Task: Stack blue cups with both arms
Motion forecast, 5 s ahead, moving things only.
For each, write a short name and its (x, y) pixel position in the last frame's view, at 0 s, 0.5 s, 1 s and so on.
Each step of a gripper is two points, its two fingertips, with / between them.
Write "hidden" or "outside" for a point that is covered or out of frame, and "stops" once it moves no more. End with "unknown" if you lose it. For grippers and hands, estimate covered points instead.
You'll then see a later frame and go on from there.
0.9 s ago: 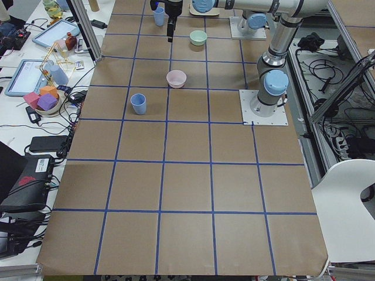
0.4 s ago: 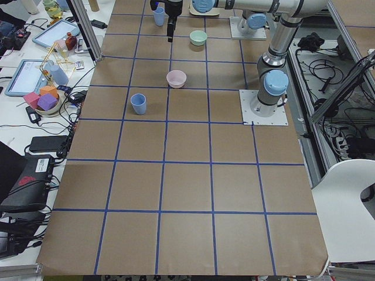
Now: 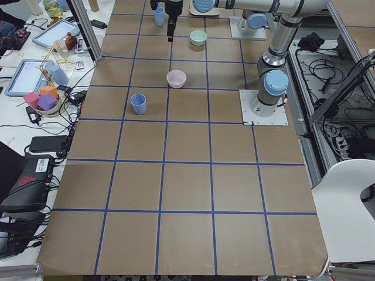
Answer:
blue cup: (138, 104) (138, 104) (138, 104) (139, 104) (139, 104) (140, 104) (148, 93) (164, 73) (179, 53) (183, 51) (187, 51)
robot's left gripper: (170, 42)/(173, 31) (170, 43)/(173, 31) (168, 44)/(171, 33) (148, 65)/(150, 54) (140, 95)/(140, 83) (142, 99)/(143, 94) (141, 87)/(142, 86) (156, 49)/(157, 48) (178, 44)/(178, 44) (186, 46)/(186, 45) (187, 47)/(188, 44)
robot's right gripper: outside outside outside outside outside outside outside (156, 4)/outside (157, 10)/(158, 3) (158, 13)/(159, 7) (158, 12)/(159, 11)

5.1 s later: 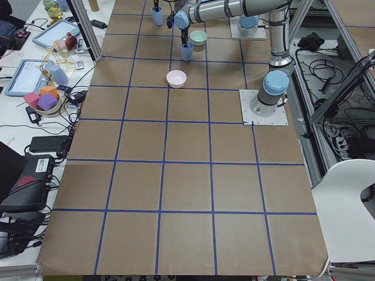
blue cup: (157, 16) (159, 13) (163, 13) (173, 24) (177, 28) (181, 32) (184, 35) (186, 38) (186, 41) stops
robot's left gripper: (187, 47)/(187, 42) (174, 37)/(174, 27) (166, 37)/(166, 25) (171, 42)/(171, 30) stops
robot's right gripper: (159, 12)/(159, 11) (160, 6)/(160, 6) (165, 8)/(165, 8) (174, 18)/(174, 17) (181, 27)/(181, 26) (186, 28)/(186, 28) (186, 31)/(186, 30) (187, 32)/(187, 32) (187, 37)/(188, 34) (180, 28)/(183, 22) outside

